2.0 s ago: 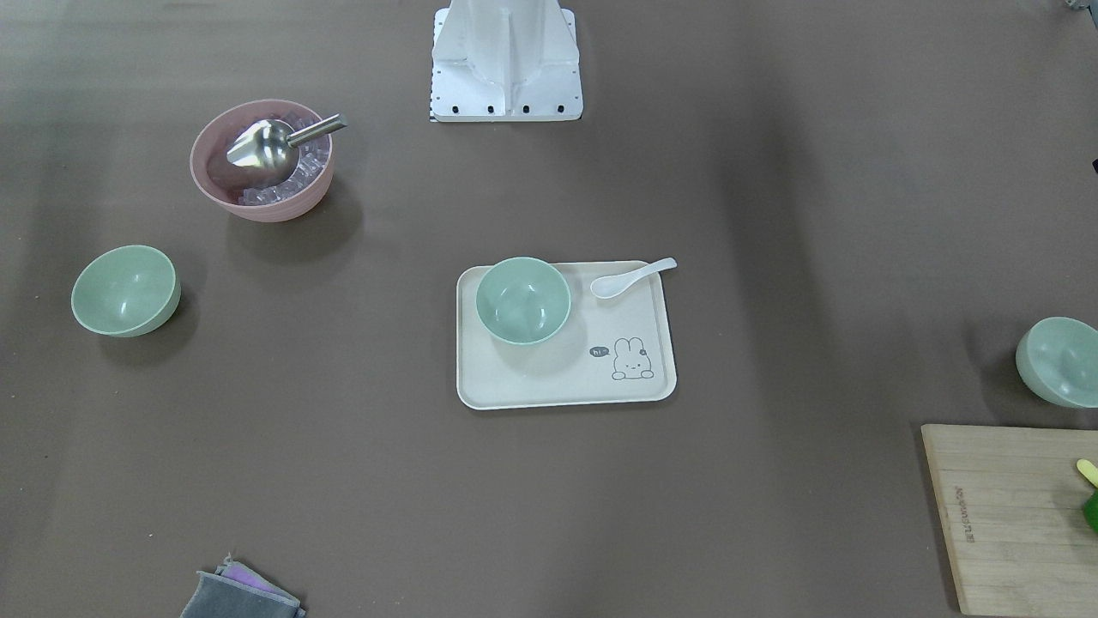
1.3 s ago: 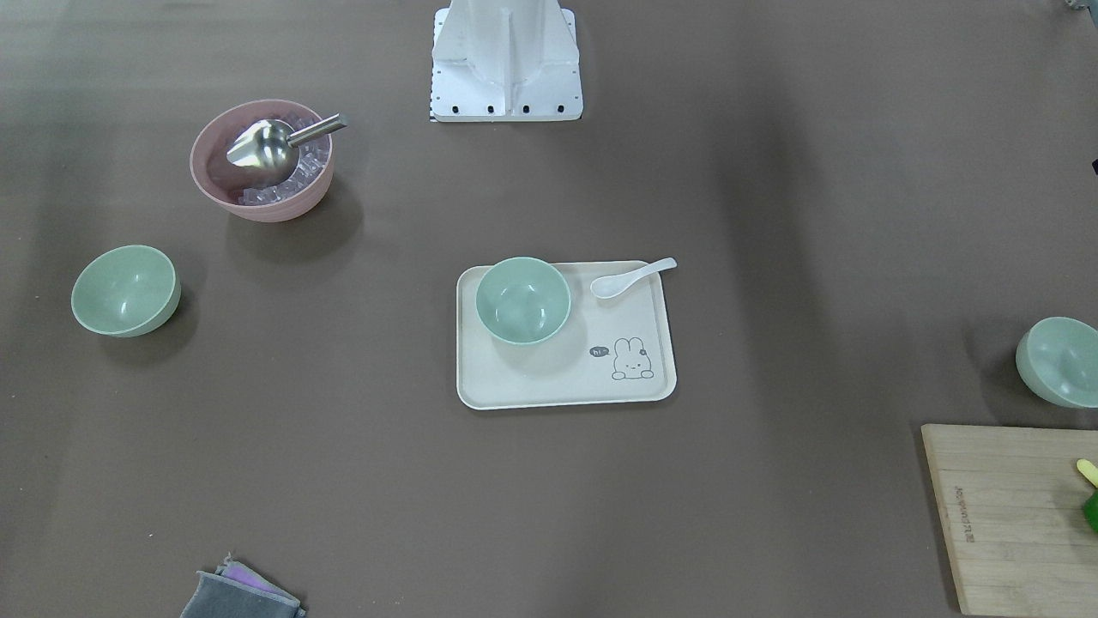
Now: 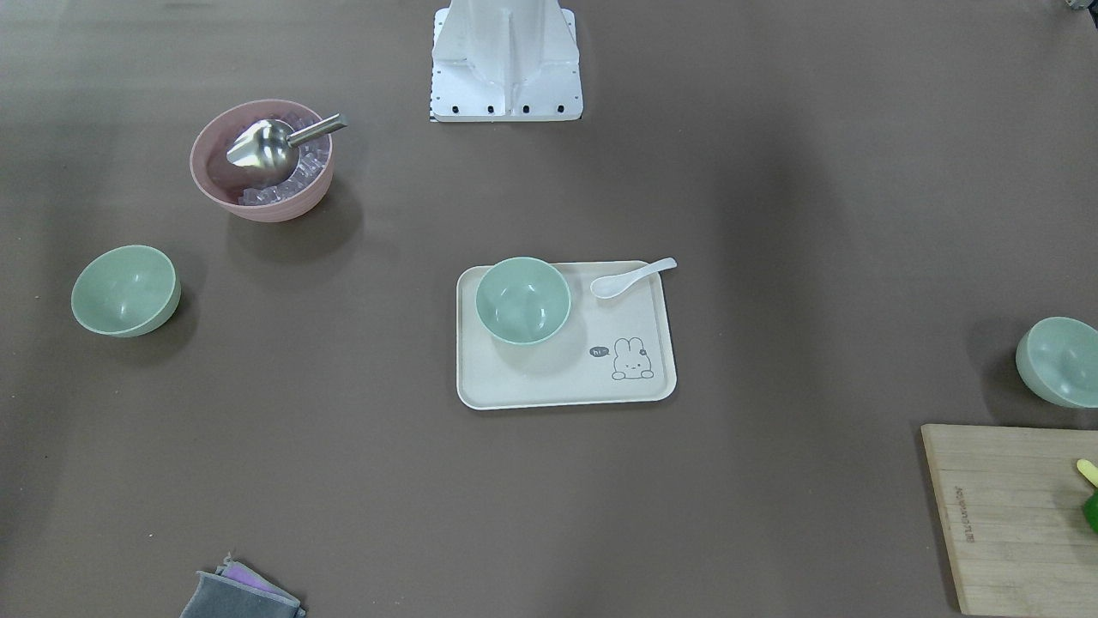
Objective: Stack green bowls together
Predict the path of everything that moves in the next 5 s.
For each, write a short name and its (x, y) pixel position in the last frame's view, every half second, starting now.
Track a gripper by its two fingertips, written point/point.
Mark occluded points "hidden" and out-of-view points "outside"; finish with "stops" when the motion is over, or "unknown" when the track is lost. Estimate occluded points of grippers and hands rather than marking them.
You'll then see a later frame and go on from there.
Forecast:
green bowl: (1064, 362) (1064, 362) (1064, 362) (1064, 362) (1064, 362) (1064, 362) (1064, 363) (1061, 366) (1059, 370) (1057, 374) (912, 347)
robot's left gripper: outside outside outside outside outside outside outside outside outside outside (1021, 372)/(1018, 372)

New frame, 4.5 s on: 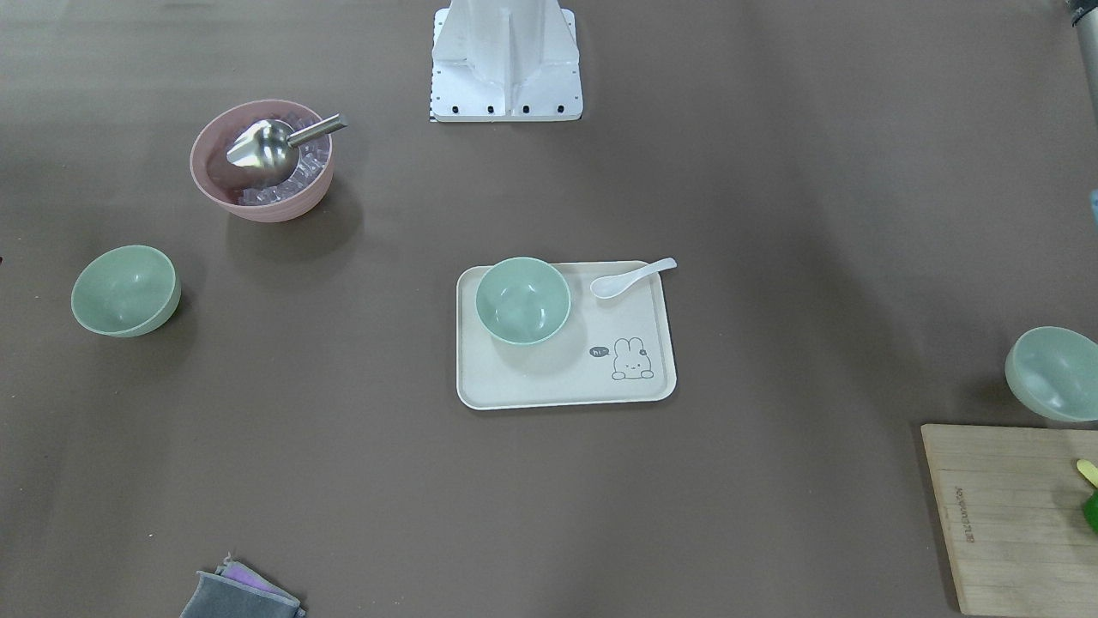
green bowl: (1057, 374) (911, 347) (765, 319) (638, 296) (592, 291) (545, 286) (516, 284) (516, 286) (517, 289) stops
robot's left gripper: outside (1020, 372)/(1017, 371) (828, 321)/(825, 321) (676, 283)/(674, 283) (587, 260)/(584, 261) (563, 265)/(561, 266) (565, 268)/(562, 268) (565, 270)/(562, 271) (564, 280)/(561, 280) stops

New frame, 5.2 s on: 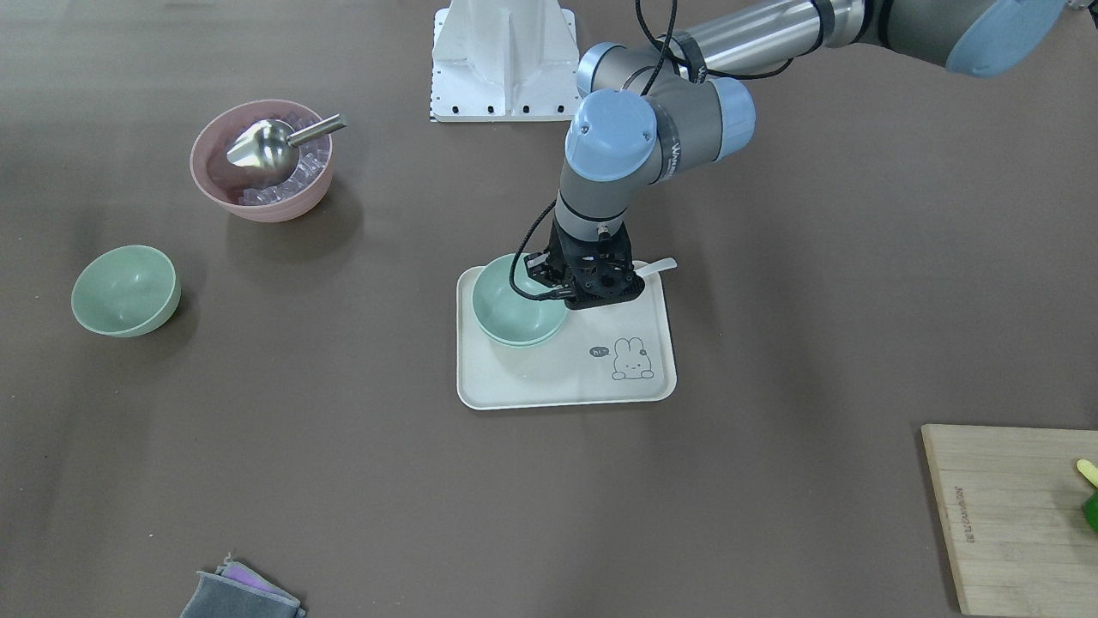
green bowl: (125, 290) (125, 290) (125, 290) (125, 290) (125, 290) (125, 290) (125, 290) (125, 290) (125, 290) (144, 294) (178, 297)
robot's left gripper: (569, 286)/(566, 287) (579, 285)/(550, 287) (674, 263)/(610, 263) (902, 278)/(827, 268) (1054, 256)/(979, 247) (1075, 241)/(1004, 234) stops
robot's right gripper: outside outside (12, 270)/outside (40, 273)/outside (59, 296)/outside (89, 307)/(32, 311) (88, 294)/(46, 297) (91, 290)/(66, 292) (93, 293)/(73, 294) (89, 293)/(86, 293) (125, 304)/(122, 304)

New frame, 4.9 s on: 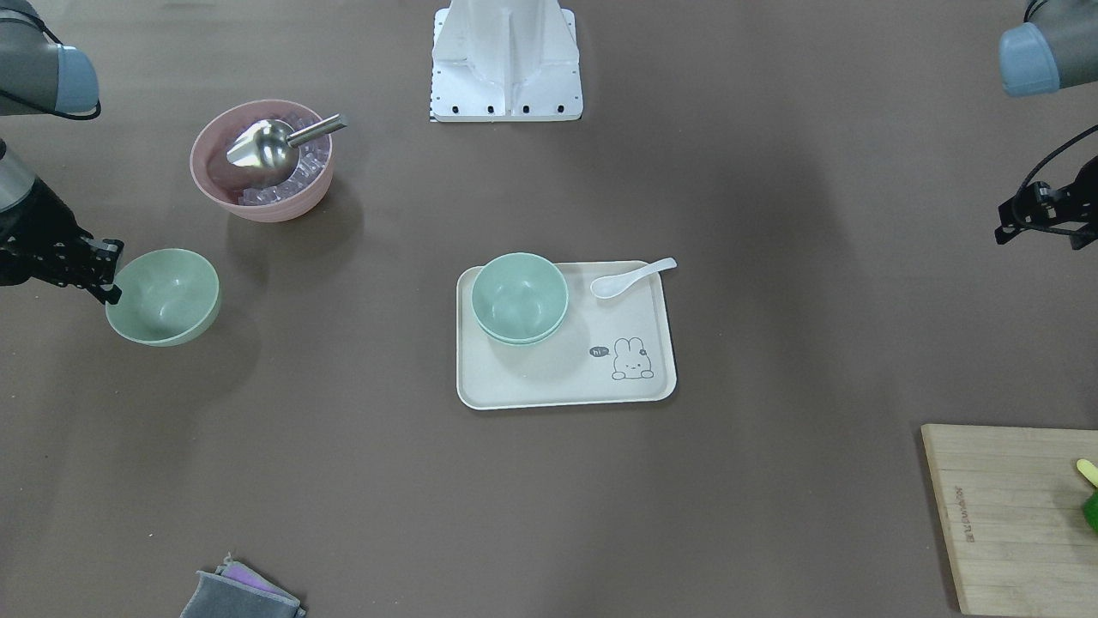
green bowl: (163, 297) (267, 294) (369, 292) (432, 282) (495, 273) (524, 270) (520, 273) stops
robot's left gripper: (1070, 245)/(1001, 239) (1096, 232)/(1029, 228) outside outside outside stops
robot's right gripper: (116, 301)/(113, 301) (201, 313)/(198, 313) (321, 287)/(318, 287) (429, 256)/(426, 256) (474, 253)/(471, 253) (477, 264)/(475, 264) (473, 266)/(470, 266) stops

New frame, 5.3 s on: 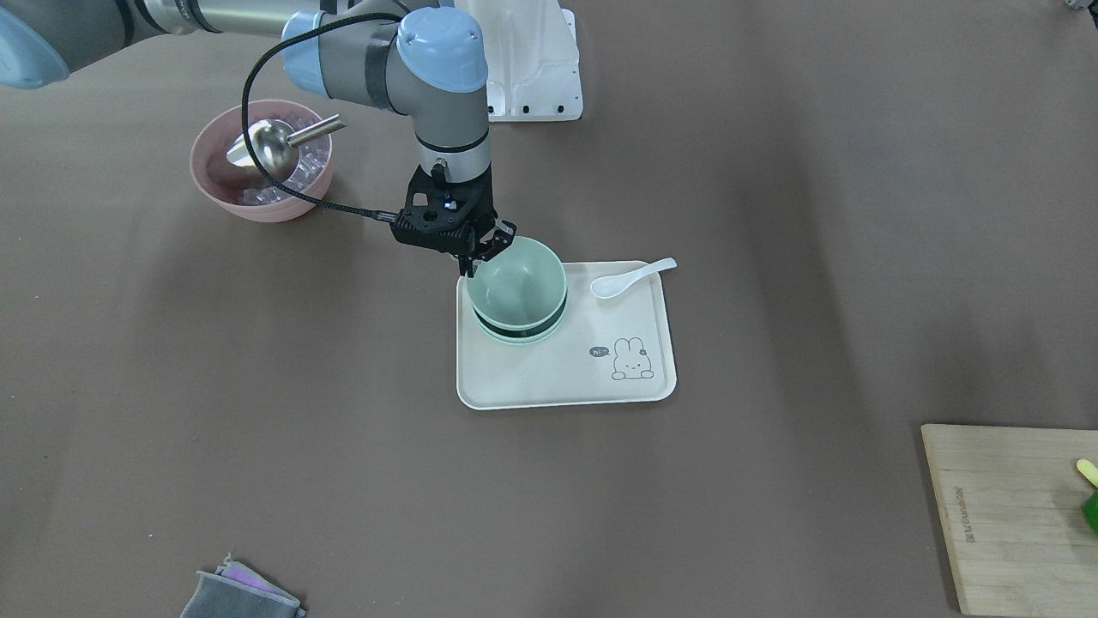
robot's right gripper: (471, 275)/(468, 274) (483, 282)/(481, 281) (487, 287)/(483, 286) (507, 281)/(457, 277) (443, 281)/(372, 283) (254, 289)/(174, 302) (63, 255)/outside outside outside outside outside

